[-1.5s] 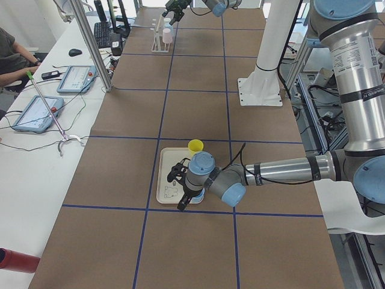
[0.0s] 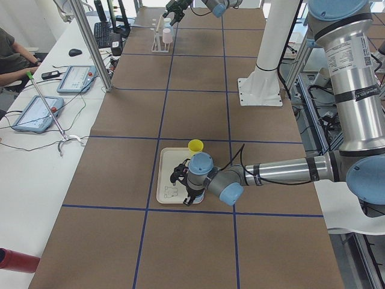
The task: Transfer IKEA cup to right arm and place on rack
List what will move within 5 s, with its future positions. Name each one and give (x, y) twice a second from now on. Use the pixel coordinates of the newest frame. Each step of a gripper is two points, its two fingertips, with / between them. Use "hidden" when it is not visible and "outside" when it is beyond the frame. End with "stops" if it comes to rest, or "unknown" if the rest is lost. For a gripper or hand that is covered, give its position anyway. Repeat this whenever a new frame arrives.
light blue cup: (197, 194) (183, 185) (169, 177) (159, 149) (151, 112) (142, 74) (147, 44) (149, 39) (149, 38) (150, 37) (156, 35)
robot's left gripper: (190, 203)/(194, 196) (190, 193)/(190, 192) (174, 186)/(174, 185) (137, 161)/(137, 161) (128, 124)/(128, 123) (142, 84)/(142, 84) (153, 51)/(153, 50) (156, 42)/(156, 41) (155, 42)/(155, 41) (158, 43)/(157, 42) (162, 41)/(162, 40)
robot's right gripper: (164, 19)/(171, 26) (164, 19)/(171, 26) (165, 18)/(171, 26) (165, 18)/(171, 26) (165, 18)/(171, 26) (165, 18)/(171, 25) (164, 17)/(170, 26) (164, 18)/(170, 30) (167, 24)/(172, 37) stops

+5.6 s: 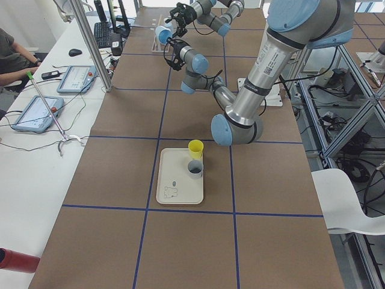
light blue cup: (162, 34) (167, 33) (171, 32) (172, 32) (173, 32) (174, 32) (170, 28) (165, 22) (158, 13) (152, 5) (151, 7)
robot's left gripper: (168, 39)/(168, 39) (173, 38)/(173, 37) (177, 36)/(176, 36) (178, 36)/(177, 36) (179, 37)/(178, 36) (179, 37)/(178, 36) (184, 41)/(175, 34) (184, 41)/(174, 32) (179, 52)/(173, 38) (167, 68)/(164, 52) (158, 83)/(158, 65)
robot's right gripper: (167, 24)/(172, 38) (167, 24)/(172, 38) (167, 25)/(172, 38) (167, 25)/(172, 38) (167, 25)/(172, 38) (166, 26)/(171, 38) (164, 25)/(168, 35) (157, 17)/(160, 26) (148, 12)/(152, 17) (146, 2)/(150, 2) outside

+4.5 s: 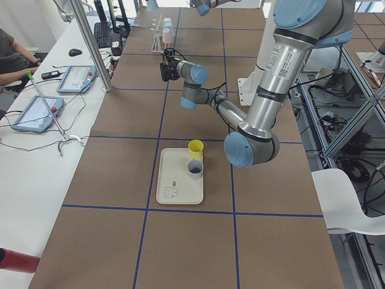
light blue cup: (152, 4) (151, 8) (151, 11) (150, 14) (152, 16) (153, 18) (153, 19) (153, 21) stops
robot's left gripper: (166, 70)/(163, 53) (158, 84)/(158, 66) (157, 90)/(157, 73) (158, 92)/(158, 75) (158, 93)/(158, 75) (159, 93)/(159, 76) (159, 92)/(159, 75) (159, 92)/(159, 74) (159, 91)/(159, 74) (158, 91)/(158, 73) (152, 97)/(154, 79)
robot's right gripper: (146, 1)/(150, 1) outside (143, 6)/(146, 2) (144, 12)/(147, 7) (146, 13)/(148, 9) (147, 15)/(149, 11) (148, 16)/(151, 12) (149, 17)/(152, 13) (150, 19)/(153, 12) (148, 14)/(151, 8) (146, 3)/outside

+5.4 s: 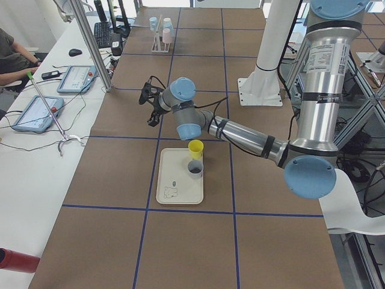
grey cup: (196, 169) (196, 169) (196, 169) (196, 169) (196, 169) (196, 169) (192, 168) (187, 166) (181, 164) (160, 137) (135, 103)
robot's left gripper: (149, 122)/(155, 105) (168, 164)/(177, 149) (175, 181)/(184, 165) (181, 182)/(189, 166) (186, 182)/(193, 168) (187, 183)/(195, 169) (190, 180)/(194, 173) (193, 175)/(193, 174) (183, 170)/(183, 170) (149, 153)/(149, 152) (130, 115)/(130, 114)
robot's right gripper: outside (162, 5)/(167, 11) (167, 10)/(172, 18) stops

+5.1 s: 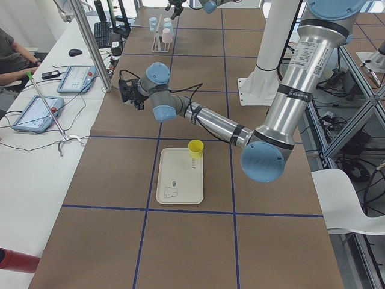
grey cup: (129, 95) (139, 69) (150, 44) (156, 33) (159, 30) (162, 28) (165, 27) (168, 27) (170, 26) stops
robot's left gripper: (132, 104)/(132, 104) (145, 65)/(144, 64) (159, 44)/(158, 43) (160, 38)/(160, 37) (164, 34)/(164, 33) (167, 32)/(166, 32) (170, 32)/(170, 31) (173, 30)/(173, 30) (176, 30)/(175, 30) stops
robot's right gripper: (167, 12)/(172, 20) (167, 13)/(172, 21) (167, 17)/(172, 27) (167, 17)/(172, 30) stops

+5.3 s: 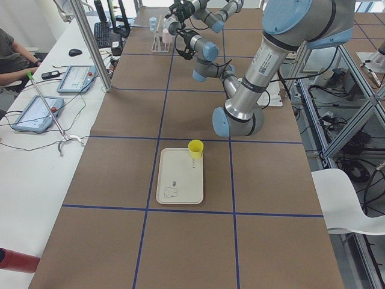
grey cup: (173, 26) (172, 25) (169, 22) (165, 19) (160, 16) (155, 13) (153, 13) (152, 12) (151, 13) (150, 15) (150, 16)
robot's left gripper: (178, 30)/(177, 30) (179, 30)/(176, 28) (184, 34)/(173, 26) (182, 37)/(173, 27) (182, 52)/(177, 37) (182, 65)/(180, 48) (180, 76)/(179, 58) (179, 79)/(178, 62) stops
robot's right gripper: (167, 20)/(171, 33) (166, 22)/(170, 32) (164, 18)/(167, 28) (157, 14)/(160, 22) (151, 15)/(154, 18) (151, 14)/(155, 12) (152, 14)/(156, 8) (149, 13)/(152, 8) (145, 16)/(148, 11) (145, 18)/(148, 13) (146, 20)/(149, 15)

